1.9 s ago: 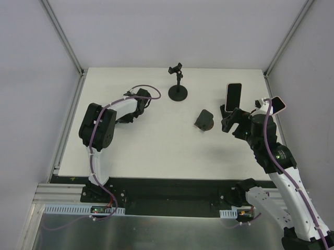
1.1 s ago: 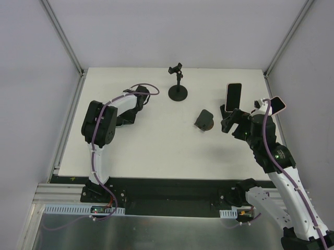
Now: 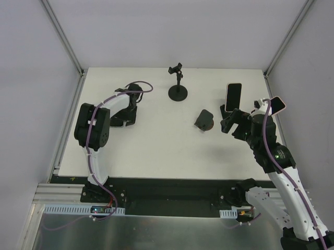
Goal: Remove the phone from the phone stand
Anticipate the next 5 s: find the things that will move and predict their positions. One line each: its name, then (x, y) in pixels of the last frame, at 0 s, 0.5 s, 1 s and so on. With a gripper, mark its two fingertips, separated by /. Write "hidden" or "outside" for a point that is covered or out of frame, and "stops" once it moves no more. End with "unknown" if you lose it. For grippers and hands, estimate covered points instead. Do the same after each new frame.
small grey phone stand with round brown base: (205, 120) (205, 120) (205, 120) (205, 120) (205, 120) (200, 100) (193, 91) stops
robot's left gripper: (110, 120)/(125, 124) (112, 112)/(132, 113) (107, 130)/(126, 131) (109, 134)/(128, 136) (111, 133)/(129, 135) (109, 133)/(128, 135) stops
robot's right gripper: (222, 121)/(240, 127) (215, 124)/(232, 128) (202, 119)/(220, 122) (199, 109)/(214, 116) (203, 112)/(214, 118) (197, 93)/(209, 94) (190, 84)/(200, 83) (185, 85)/(196, 83) (191, 87)/(202, 86) (186, 87)/(200, 85) (193, 81)/(209, 78)

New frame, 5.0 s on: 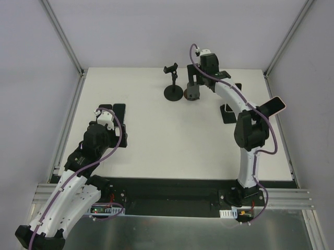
phone in cream case: (233, 97) (233, 97) (233, 97) (233, 97) (233, 97) (232, 93) (220, 95) (200, 106) (190, 105) (184, 104) (160, 109)
robot's left gripper: (107, 132)/(127, 134) (108, 131)/(128, 134) (110, 131)/(129, 134) (110, 131)/(129, 134) (111, 131)/(130, 134) (116, 129)/(135, 132) (142, 112)/(158, 117) (167, 108)/(181, 114) (175, 112)/(184, 116) (180, 115)/(181, 116) (155, 120)/(156, 121)
robot's right gripper: (192, 81)/(208, 78) (225, 84)/(243, 83) (225, 94)/(242, 93) (225, 96)/(241, 95) (226, 98)/(239, 97) (226, 94)/(239, 94) (215, 88)/(228, 91) (195, 101)/(206, 107) (184, 100)/(193, 107) (180, 101)/(188, 108) (182, 97)/(194, 104)

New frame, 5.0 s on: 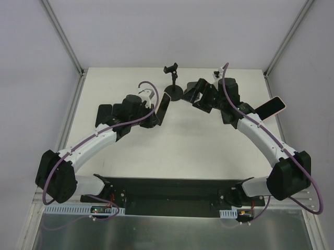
phone in cream case: (163, 109) (137, 111) (135, 113) (134, 114) stops
robot's left gripper: (158, 120)/(159, 120) (135, 122)/(136, 121) (135, 123)/(136, 122) (132, 123)/(138, 121) (127, 120)/(136, 117) (124, 115)/(138, 112) (123, 107)/(139, 104) (125, 107)/(141, 104) (131, 104)/(146, 103) (149, 118)/(165, 119) (144, 123)/(159, 124)
robot's right gripper: (181, 97)/(193, 104) (188, 101)/(201, 106) (191, 102)/(205, 106) (191, 102)/(205, 107) (190, 103)/(204, 108) (190, 104)/(204, 108) (191, 103)/(204, 108) (192, 103)/(206, 108) (192, 104)/(206, 108) (193, 103)/(207, 108) (195, 103)/(209, 107)

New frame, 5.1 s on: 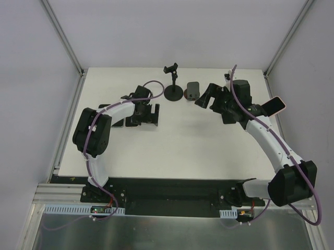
black folding phone stand: (229, 109) (229, 109) (229, 109) (229, 109) (225, 104) (215, 93) (209, 88) stops
robot's left gripper: (142, 123)/(157, 124) (139, 123)/(155, 123) (128, 110)/(146, 112) (112, 124)/(131, 126) (112, 124)/(132, 126) (114, 124)/(133, 127) (115, 124)/(134, 127) (115, 124)/(133, 127) (112, 121)/(131, 123) stops
robot's right gripper: (196, 102)/(210, 107) (204, 102)/(218, 106) (221, 103)/(238, 106) (223, 100)/(239, 101) (223, 97)/(235, 98) (210, 80)/(221, 79) (203, 78)/(215, 78) (208, 75)/(224, 75) (265, 73)/(285, 82) (278, 96)/(294, 109) (272, 102)/(284, 115)

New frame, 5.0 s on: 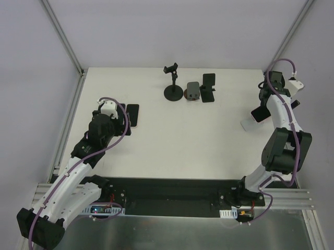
phone in pink case: (268, 109) (268, 109) (268, 109) (266, 109) (250, 105) (233, 101) (216, 98) (194, 103) (191, 104) (185, 104) (167, 107)
robot's left gripper: (110, 120)/(130, 122) (110, 120)/(130, 122) (111, 120)/(130, 123) (111, 121)/(130, 123) (112, 121)/(131, 123) (121, 121)/(139, 124) (143, 113)/(159, 115) (166, 108)/(178, 109) (180, 114)/(185, 114) (183, 115)/(184, 115) (162, 119)/(163, 119)
robot's right gripper: (271, 102)/(284, 115) (272, 98)/(283, 111) (271, 98)/(281, 111) (271, 102)/(279, 112) (268, 98)/(279, 108) (250, 89)/(264, 96) (211, 89)/(225, 92) (186, 93)/(200, 96) (184, 93)/(197, 96) (182, 92)/(197, 96) (193, 96)/(210, 98)

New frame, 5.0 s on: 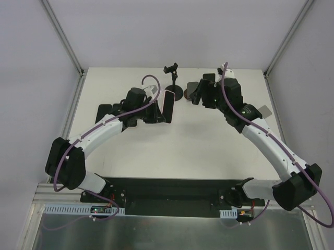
phone in pink case: (168, 107) (152, 110) (150, 114) (149, 117) (149, 117) (148, 117) (147, 117) stops
robot's left gripper: (164, 119)/(165, 119) (150, 123)/(151, 122) (148, 124)/(150, 124) (143, 125)/(149, 123) (142, 120)/(156, 117) (161, 124)/(176, 125) (155, 124)/(170, 126) (152, 119)/(168, 120) (155, 115)/(170, 116) (157, 115)/(172, 116) (154, 114)/(169, 114)
robot's right gripper: (191, 95)/(208, 97) (200, 103)/(217, 106) (204, 106)/(221, 109) (205, 106)/(222, 110) (205, 107)/(221, 111) (204, 107)/(221, 111) (205, 106)/(221, 110) (204, 105)/(220, 110) (204, 105)/(220, 109) (206, 102)/(223, 107) (217, 101)/(234, 107)

